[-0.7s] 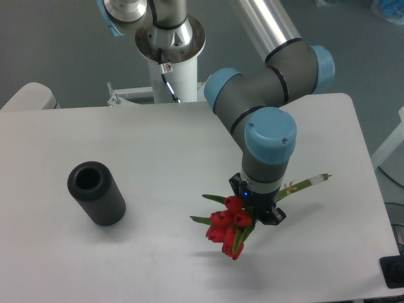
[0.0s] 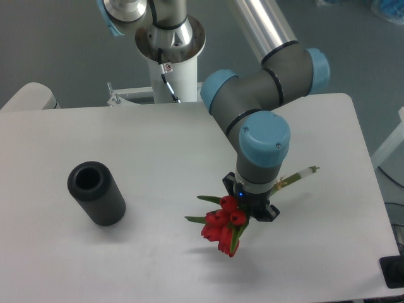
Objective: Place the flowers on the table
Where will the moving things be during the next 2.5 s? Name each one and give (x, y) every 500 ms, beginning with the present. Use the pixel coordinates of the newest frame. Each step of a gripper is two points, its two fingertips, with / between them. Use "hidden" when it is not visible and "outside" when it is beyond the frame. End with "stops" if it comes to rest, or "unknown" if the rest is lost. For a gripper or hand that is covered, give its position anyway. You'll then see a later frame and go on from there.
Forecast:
red tulip bouquet: (241, 213) (220, 209) (200, 204) (187, 199) (176, 195) (166, 191)
robot gripper: (248, 204)/(255, 210) (226, 202)/(233, 207) (203, 200)/(212, 203) (204, 198)/(218, 206) (211, 196)/(231, 211) (218, 194)/(245, 215)

